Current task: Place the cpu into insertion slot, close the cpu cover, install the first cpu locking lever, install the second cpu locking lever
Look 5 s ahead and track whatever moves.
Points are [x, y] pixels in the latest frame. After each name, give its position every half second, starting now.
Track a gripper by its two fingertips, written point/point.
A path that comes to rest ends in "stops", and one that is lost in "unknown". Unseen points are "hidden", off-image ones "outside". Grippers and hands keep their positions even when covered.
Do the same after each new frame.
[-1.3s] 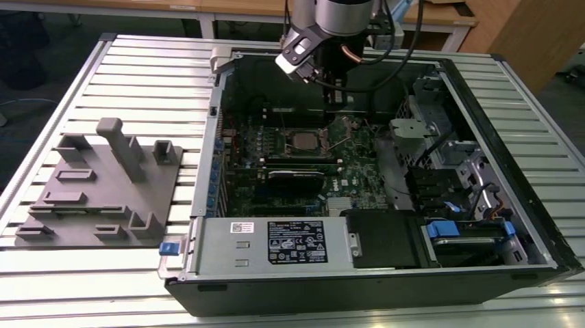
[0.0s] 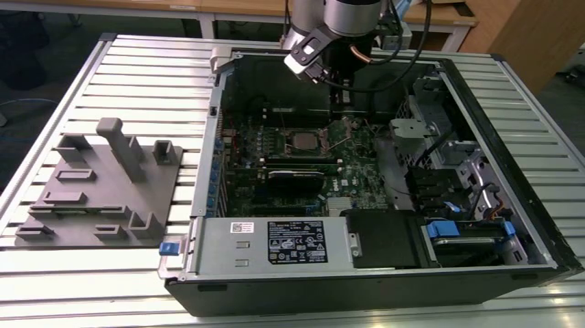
gripper: [333, 125]/[333, 125] [335, 125]/[335, 125] [338, 125]/[338, 124] [340, 125]/[340, 124] [343, 124]/[343, 124] [346, 124]/[346, 124] [349, 124]/[349, 124] stops

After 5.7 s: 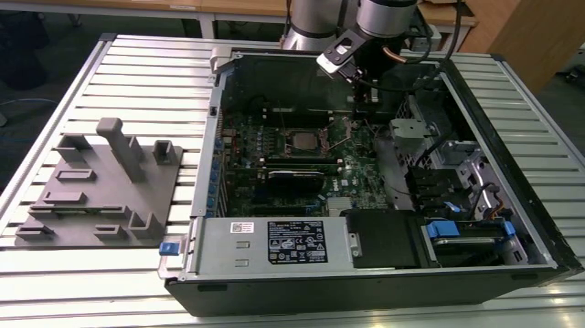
metal CPU socket cover: [339, 134] [339, 134] [339, 134] [339, 134] [339, 134] [339, 134] [339, 134] [338, 134] [334, 133] [329, 133] [323, 133]
gripper: [355, 124]/[355, 124] [357, 125]/[357, 124] [357, 126]/[357, 126] [357, 127]/[357, 127] [357, 128]/[357, 128] [356, 130]/[356, 130] [356, 131]/[356, 131] [356, 131]/[356, 131] [353, 131]/[353, 131] [346, 131]/[346, 131] [340, 131]/[340, 131]

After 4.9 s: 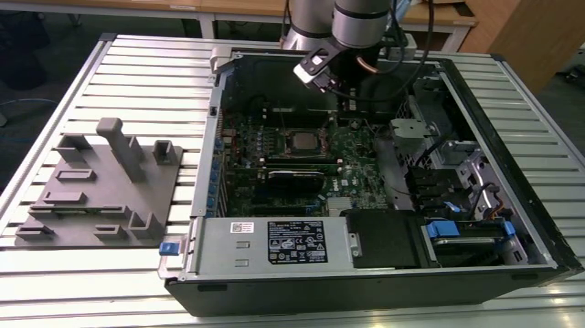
metal CPU socket cover: [325, 132] [311, 139] [305, 141] stops
gripper: [341, 131]/[341, 131] [335, 131]/[335, 130] [329, 130]/[329, 130] [327, 130]/[327, 130] [326, 131]/[326, 130] [322, 132]/[322, 132] stops

